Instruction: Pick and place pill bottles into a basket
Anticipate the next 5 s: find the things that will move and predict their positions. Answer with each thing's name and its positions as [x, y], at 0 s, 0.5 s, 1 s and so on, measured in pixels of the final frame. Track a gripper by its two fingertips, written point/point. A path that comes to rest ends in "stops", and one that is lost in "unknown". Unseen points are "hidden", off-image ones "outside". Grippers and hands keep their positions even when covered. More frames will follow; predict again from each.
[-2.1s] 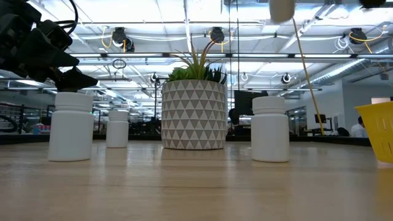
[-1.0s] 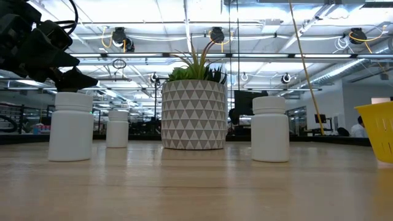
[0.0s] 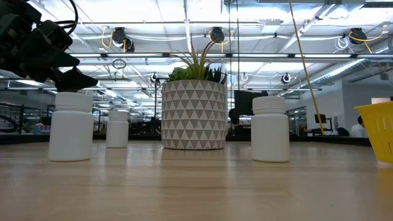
robot's right gripper: outside outside outside outside outside outside outside [312, 9]/[288, 31] [292, 22]/[264, 48] [288, 70]/[259, 80] [276, 74]/[249, 83]

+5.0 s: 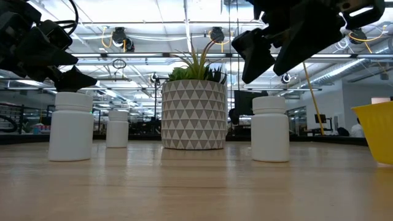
white pill bottle: [270, 130] [273, 130] [277, 130] [282, 127] [291, 108] [340, 50] hidden hidden hidden hidden hidden
robot's right gripper: [276, 74]/[249, 83] [276, 99]/[248, 105] [289, 103]/[259, 111] [289, 105]/[263, 111] [292, 87]/[274, 94] [341, 23]/[317, 39] outside outside outside outside outside

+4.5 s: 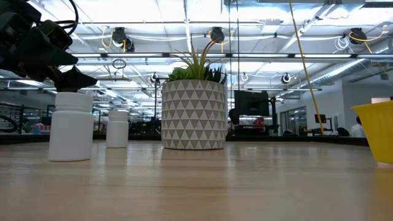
robot's left gripper: [96, 83]/[78, 63] [96, 84]/[78, 63] [96, 83]/[78, 63] [96, 83]/[78, 63] [97, 83]/[78, 64] [97, 83]/[78, 64] [96, 84]/[78, 64] [96, 84]/[78, 63] [100, 86]/[83, 71] [104, 106]/[94, 103] [120, 105]/[114, 105]
robot's right gripper: outside outside outside outside [358, 27]/[333, 34] [379, 8]/[344, 26] outside/[364, 28] outside/[364, 32] outside/[364, 38] outside/[362, 17] outside/[362, 18]

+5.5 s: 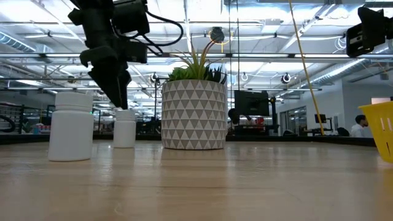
white pill bottle: [125, 129] [125, 129] [125, 129] [125, 129] [125, 129] [125, 129] [125, 129] [125, 129] [125, 129] [124, 112] [132, 31]
robot's left gripper: [127, 109]/[121, 107] [127, 107]/[120, 103] [133, 110]/[126, 107] [133, 126]/[126, 125] [133, 124]/[125, 122] [135, 121]/[128, 119] [132, 122]/[126, 119] [130, 122]/[124, 121] [130, 121]/[127, 120] [130, 102]/[127, 99] [139, 25]/[135, 14]

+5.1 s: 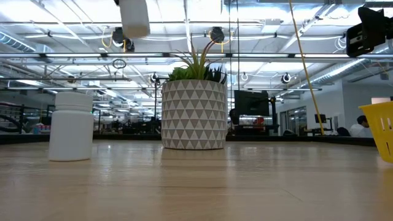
white pill bottle: [134, 15] hidden hidden [253, 12] [247, 16] [241, 20] [240, 23] [238, 26] [240, 33] stops
robot's left gripper: [137, 8]/outside outside outside outside [247, 9]/outside [237, 16]/outside [234, 17]/outside [234, 24]/[236, 8] [235, 32]/[239, 18] stops
robot's right gripper: outside/[362, 18] outside/[362, 18] outside/[362, 18] outside/[362, 17] outside/[362, 18] outside/[362, 18] outside/[358, 16] outside/[342, 20] outside/[316, 21] outside [284, 9]/[259, 21]

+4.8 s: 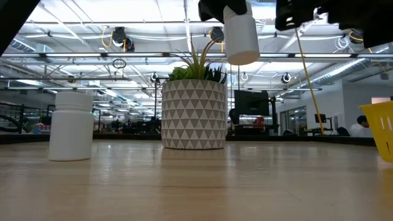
white pill bottle: [241, 33] [240, 34] [239, 35] [238, 36] [235, 34] [235, 35] [234, 36] [232, 32] [233, 30] [239, 18] [243, 20]
robot's left gripper: [236, 30]/[239, 16] [235, 31]/[239, 17] [236, 32]/[240, 19] [235, 34]/[239, 22] [235, 34]/[239, 23] [234, 36]/[239, 26] [234, 36]/[239, 26] [233, 34]/[240, 19] [207, 30]/[210, 17] [200, 17]/[200, 7] outside
robot's right gripper: outside [270, 28]/[252, 37] [258, 31]/[244, 40] [245, 32]/[233, 41] [240, 23]/[229, 34] [235, 25]/[226, 36] [233, 26]/[226, 36] [233, 28]/[226, 37] [232, 25]/[226, 34] [238, 16]/[231, 26] [244, 14]/[237, 24]

